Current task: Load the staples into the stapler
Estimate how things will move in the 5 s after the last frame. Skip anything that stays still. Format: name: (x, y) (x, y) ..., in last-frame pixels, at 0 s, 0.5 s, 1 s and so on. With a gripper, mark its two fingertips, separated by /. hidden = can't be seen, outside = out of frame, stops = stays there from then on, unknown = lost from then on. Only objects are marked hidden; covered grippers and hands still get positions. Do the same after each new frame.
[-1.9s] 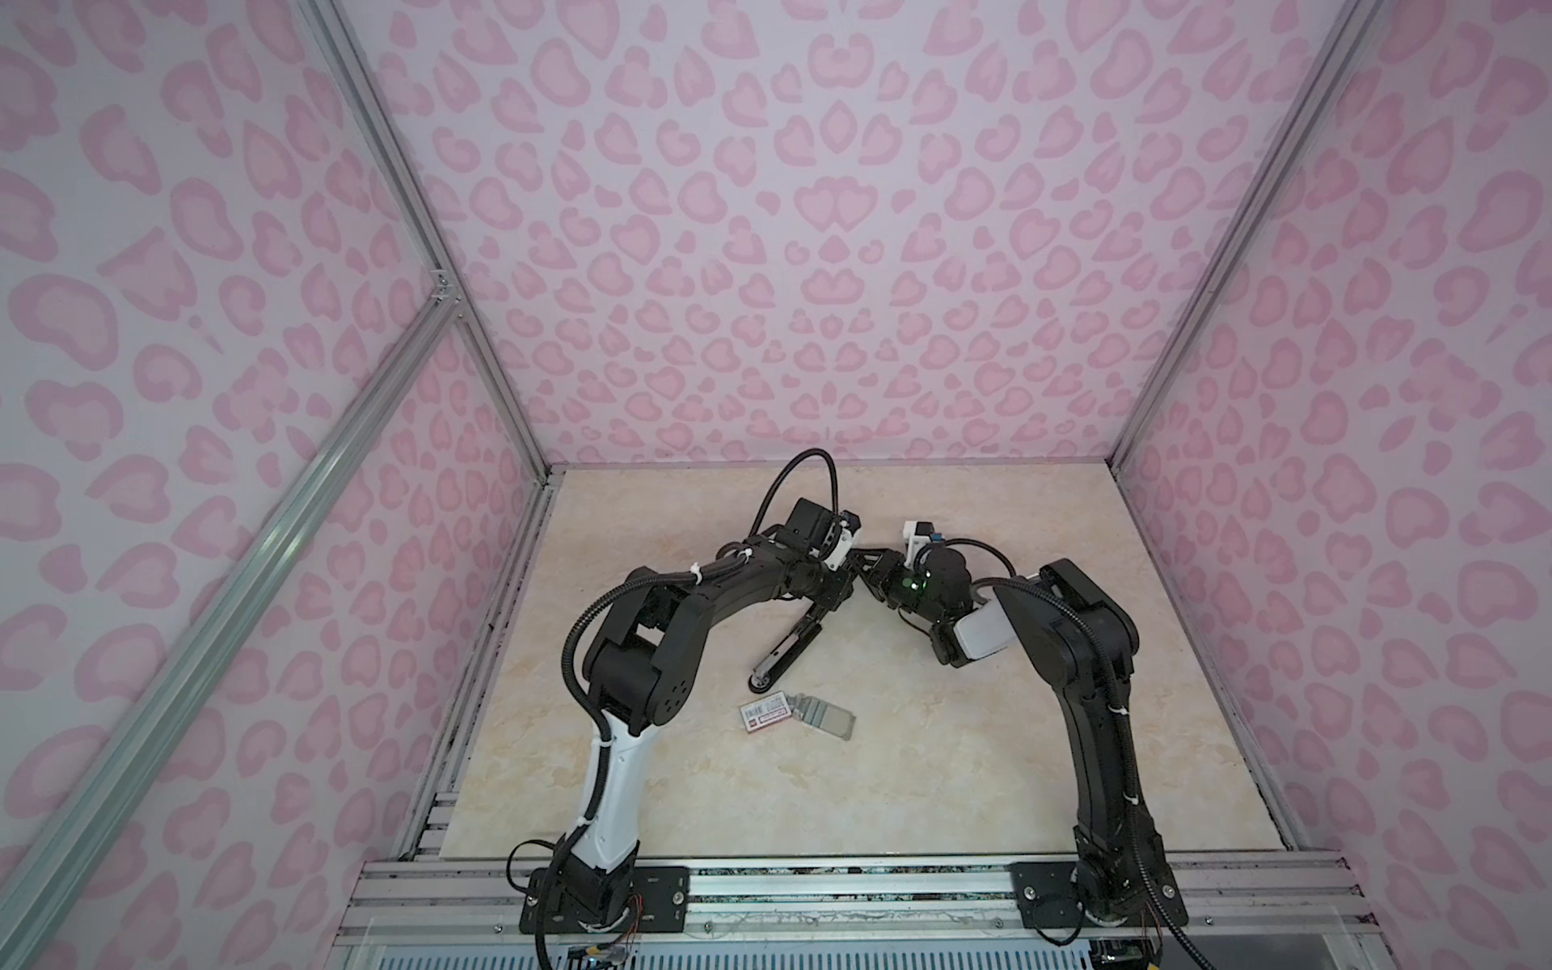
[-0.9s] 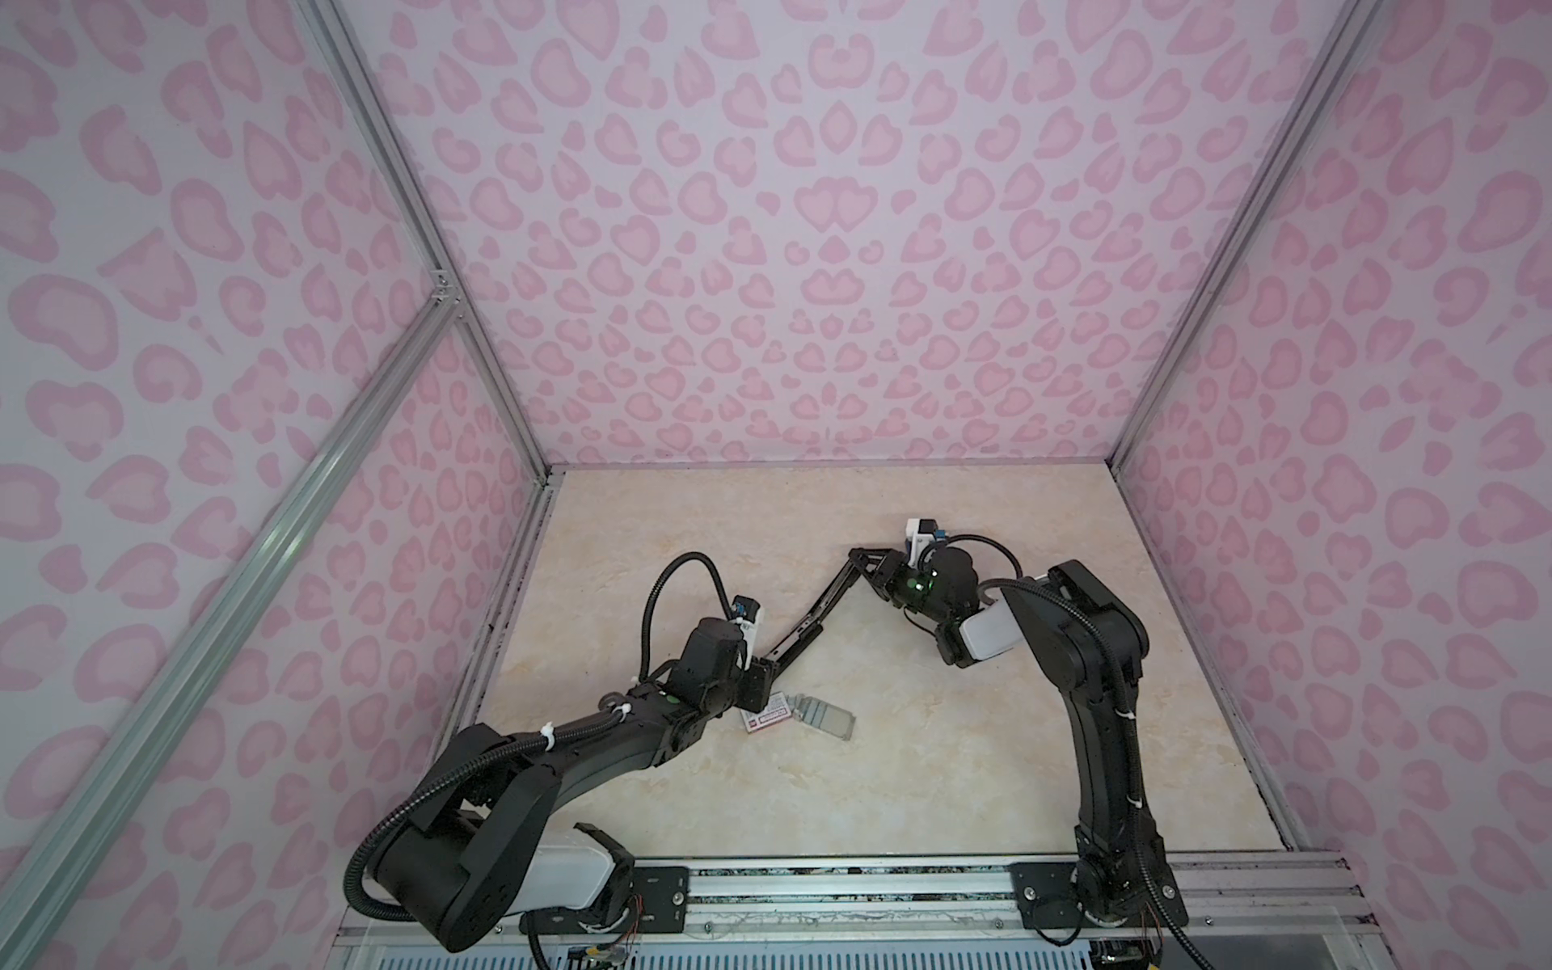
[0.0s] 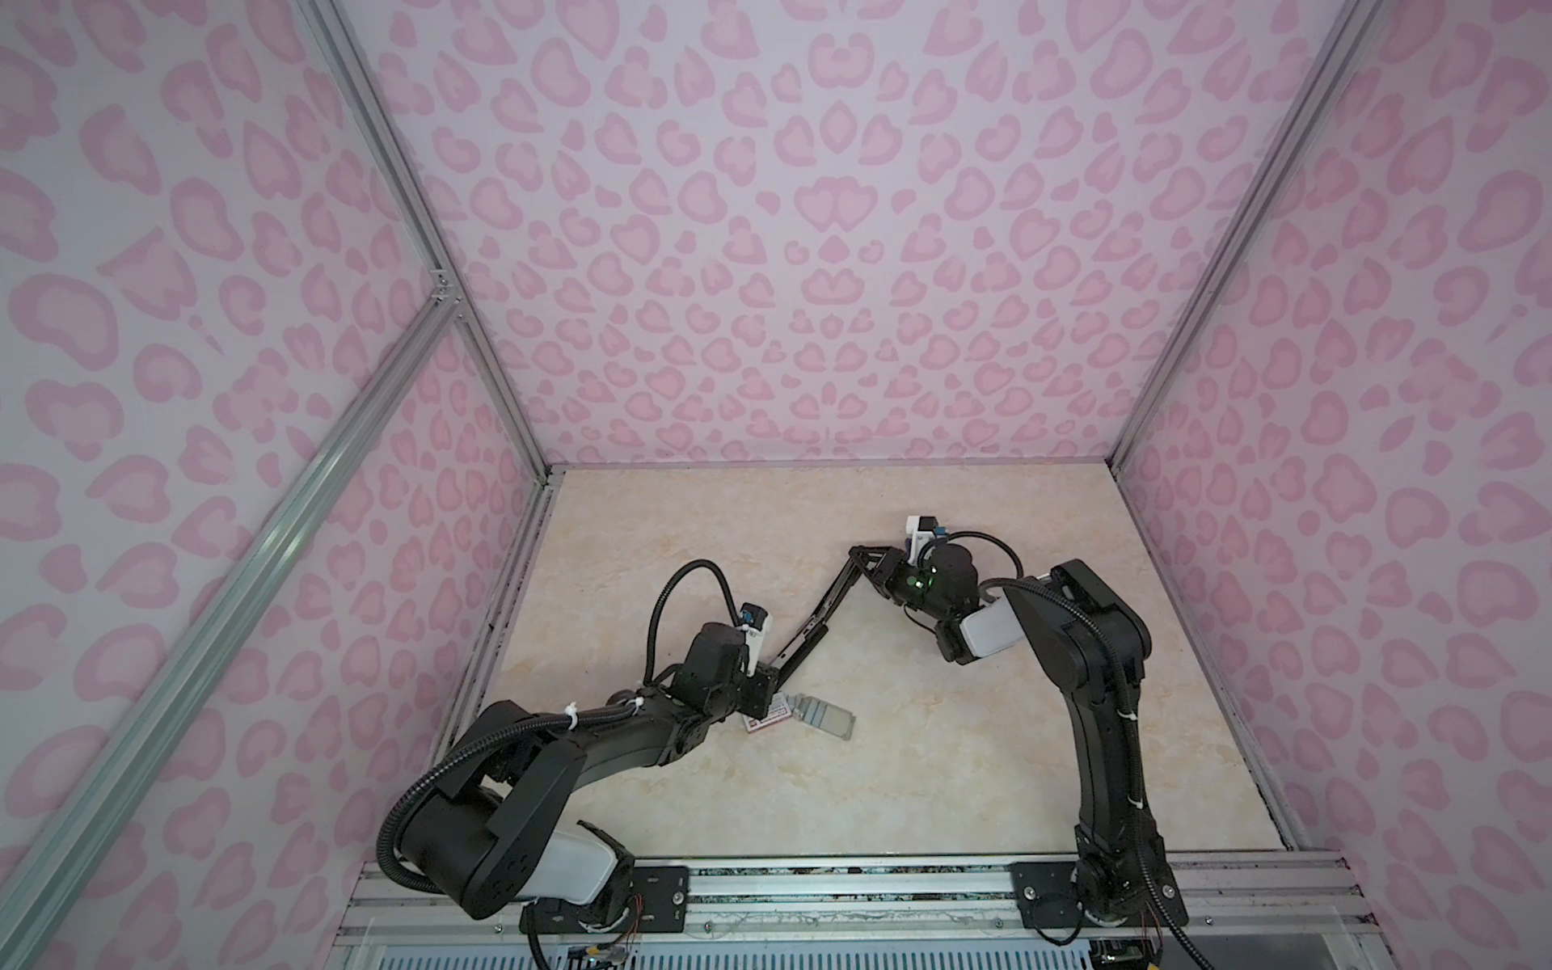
robot's right gripper: (851, 550)/(856, 557) (849, 538)/(855, 543) (833, 545)/(844, 546) (822, 560)/(834, 556) (816, 571)/(829, 565) (813, 579)/(827, 572) (806, 589)/(820, 580) (801, 599)/(815, 589) (791, 615)/(806, 602) (784, 629)/(802, 612) (773, 635)/(795, 614)

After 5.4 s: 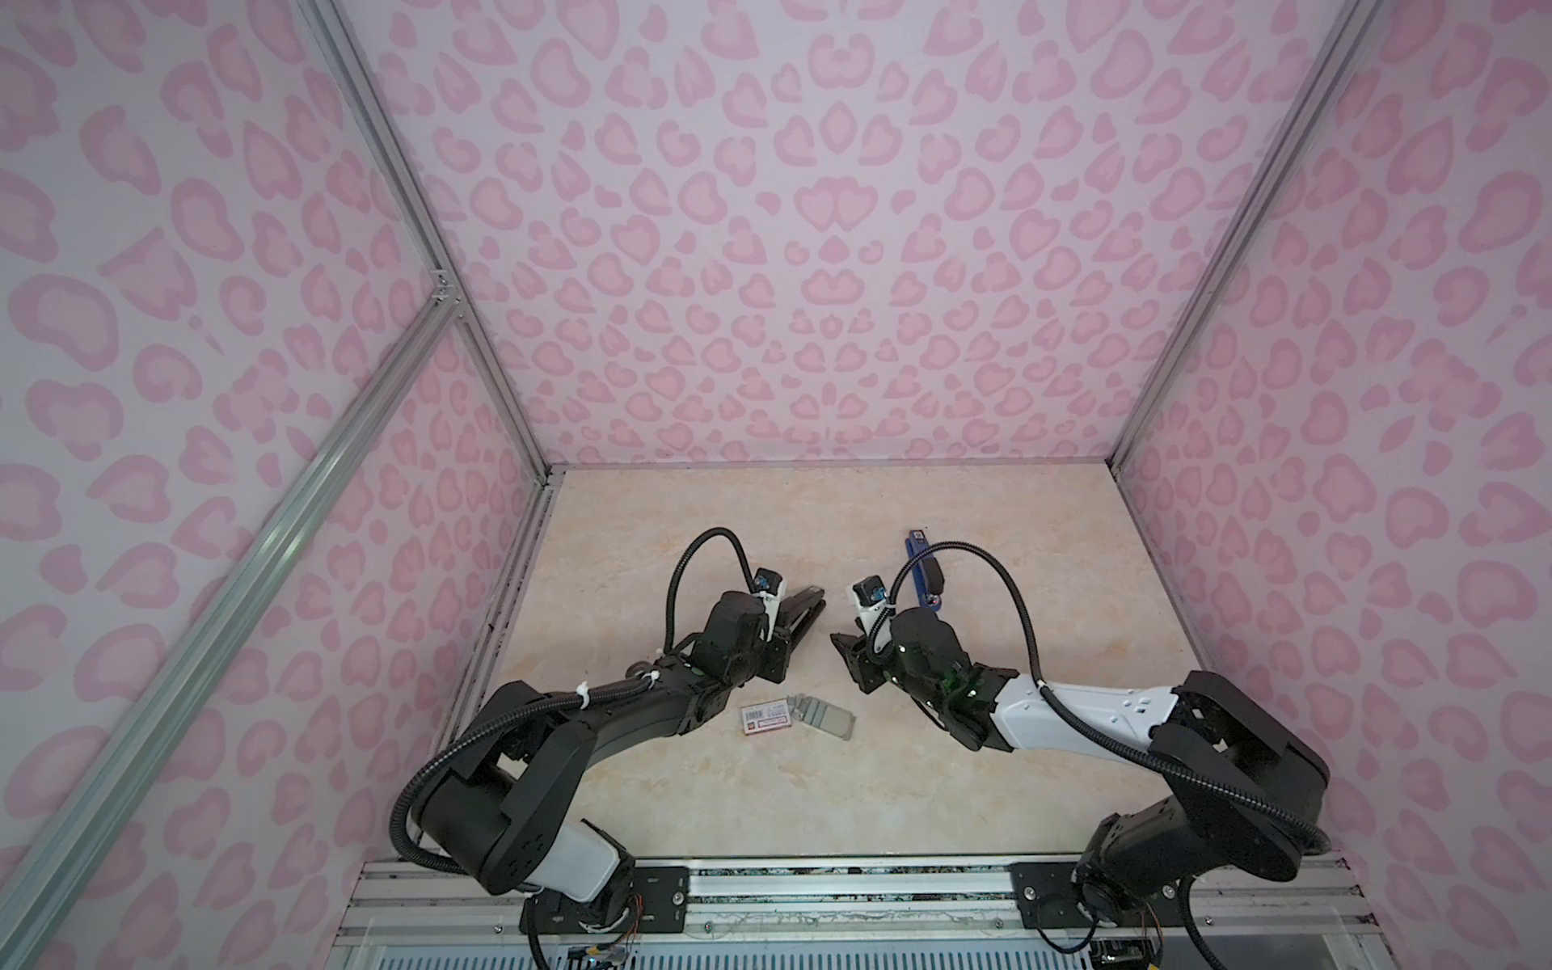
black stapler: (793, 623) (800, 618) (800, 623) (799, 623) (798, 621) (800, 609) (804, 589) stops
robot's left gripper: (779, 631)/(788, 634) (772, 637)/(794, 646) (774, 603)/(809, 613) (783, 627)/(800, 634) (783, 637)/(798, 643) (783, 629)/(799, 634) (793, 589)/(809, 592) (773, 576)/(823, 585) (755, 587)/(811, 595) (696, 610)/(757, 613) (591, 592)/(656, 583)
robot's right gripper: (831, 638)/(854, 623) (858, 640)/(882, 628) (859, 638)/(883, 627) (860, 640)/(884, 630) (857, 645)/(881, 634) (861, 642)/(884, 631) (867, 640)/(891, 630) (877, 636)/(906, 626) (876, 638)/(916, 623) (889, 610)/(946, 597) (992, 593)/(1062, 601)

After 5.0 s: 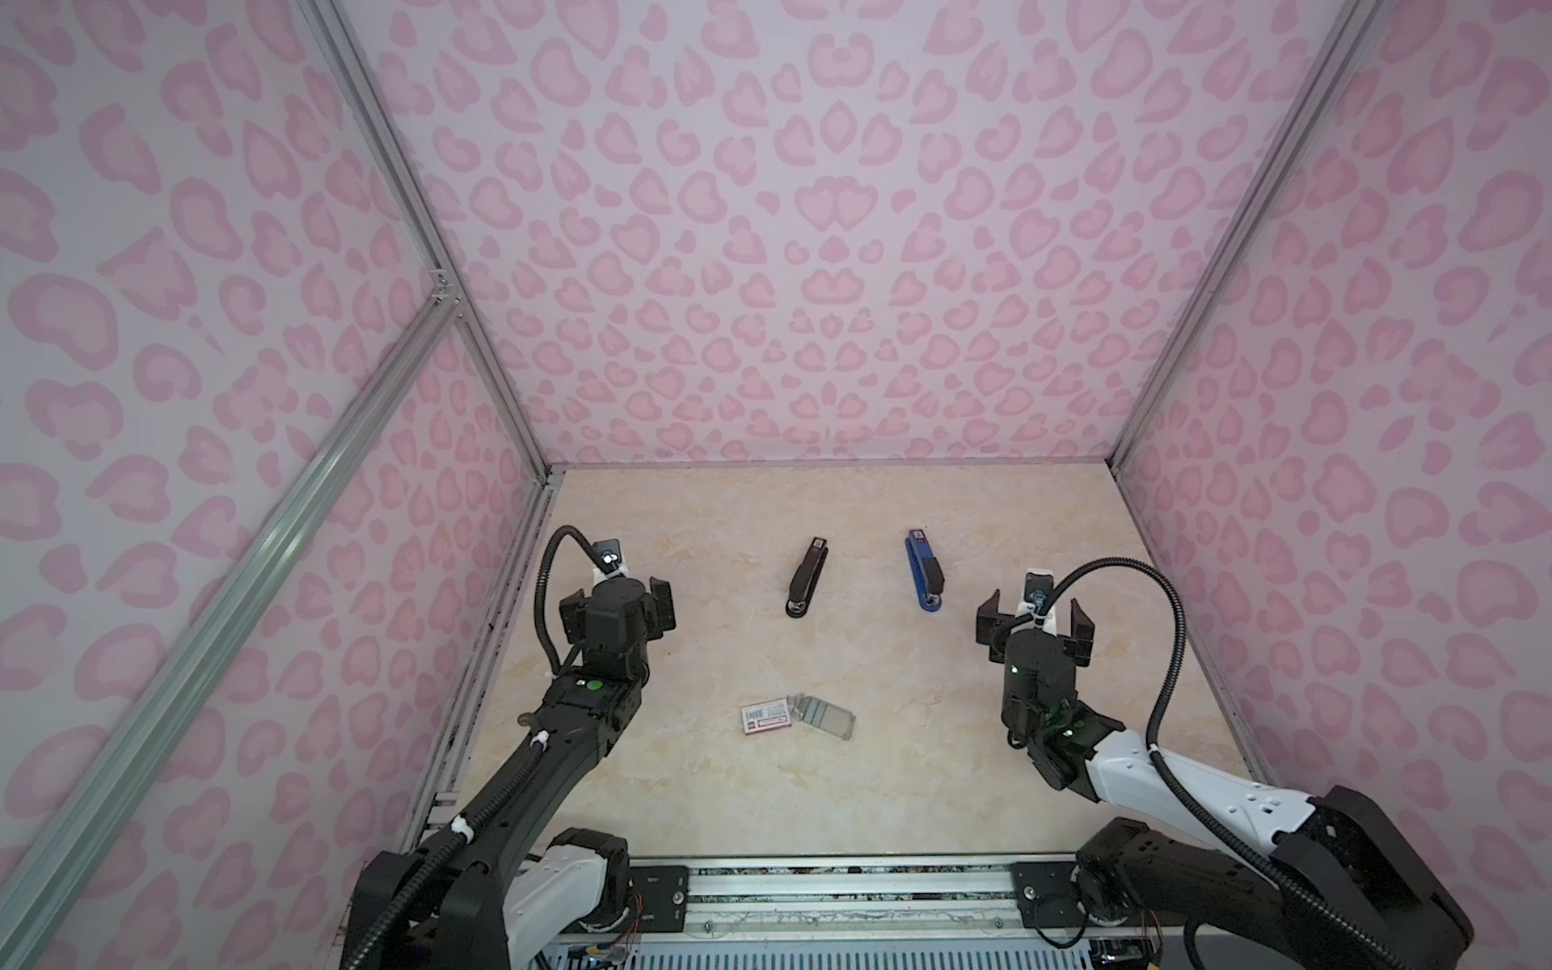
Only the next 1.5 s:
robot's right gripper: (999, 594)/(1069, 603) (1054, 612)/(1122, 632) (1042, 605)/(1109, 619) (1033, 586)/(1097, 597)

